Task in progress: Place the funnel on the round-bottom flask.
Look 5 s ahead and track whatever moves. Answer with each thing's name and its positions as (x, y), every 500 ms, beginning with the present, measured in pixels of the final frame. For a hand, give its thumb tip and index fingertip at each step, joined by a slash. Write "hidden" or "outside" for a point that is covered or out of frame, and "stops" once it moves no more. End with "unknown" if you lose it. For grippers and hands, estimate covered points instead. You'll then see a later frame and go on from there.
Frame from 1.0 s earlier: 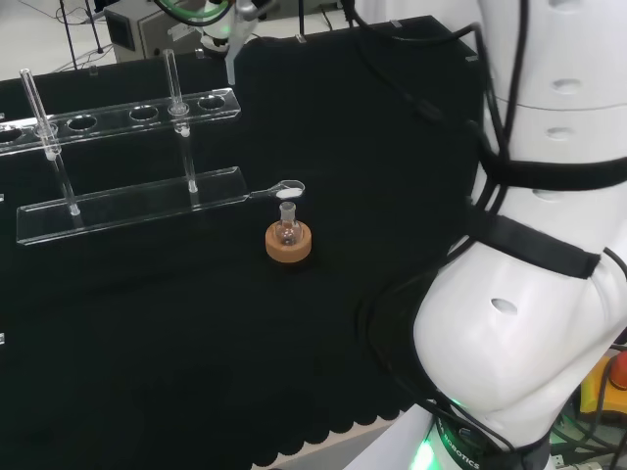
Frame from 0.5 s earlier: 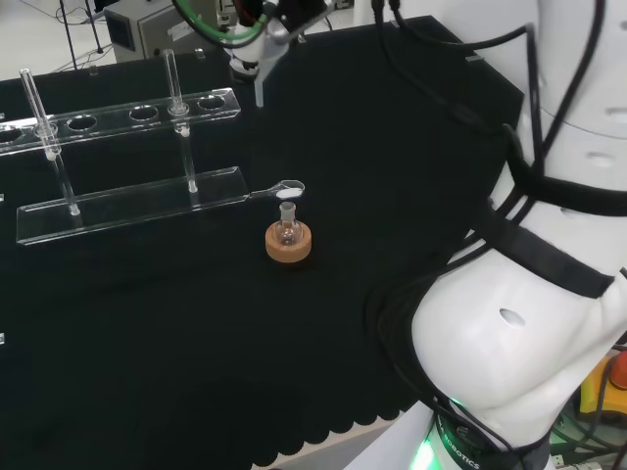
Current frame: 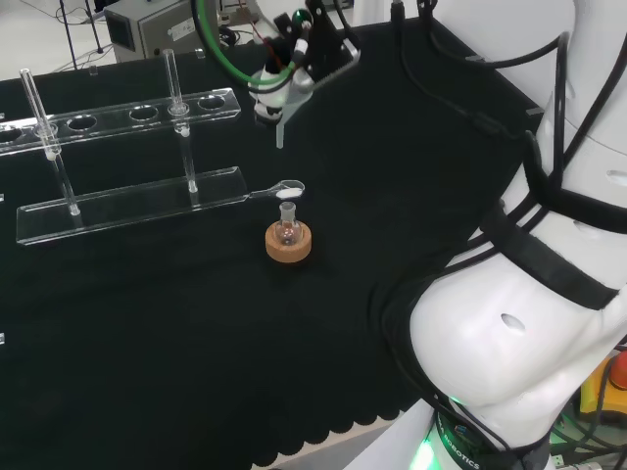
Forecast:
translucent plastic funnel: (284, 109) (289, 135) (293, 158) (293, 165) (293, 172) (293, 176) (293, 179) (293, 181) (293, 183) stops
robot hand: (265, 120)/(289, 91) (271, 147)/(294, 118) (276, 169)/(299, 141) (277, 177)/(299, 149) (277, 184)/(299, 156) (278, 189)/(299, 160) (278, 191)/(299, 163) (279, 194)/(299, 164) (279, 196)/(299, 166) (280, 198)/(298, 167) (278, 195)/(299, 161)

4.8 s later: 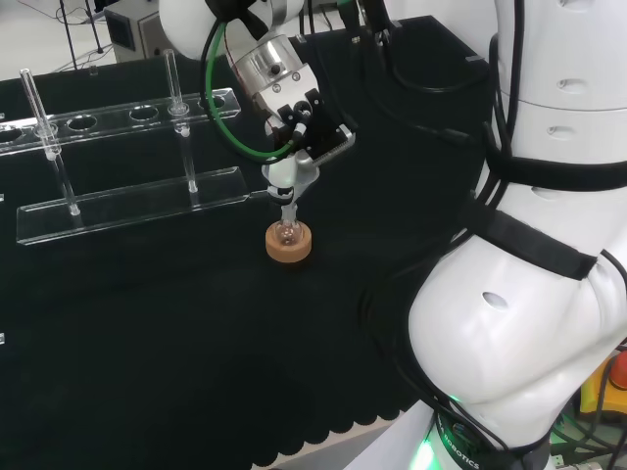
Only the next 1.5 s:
robot hand: (280, 200)/(298, 167) (275, 187)/(301, 151) (270, 175)/(304, 135) (266, 167)/(306, 125)

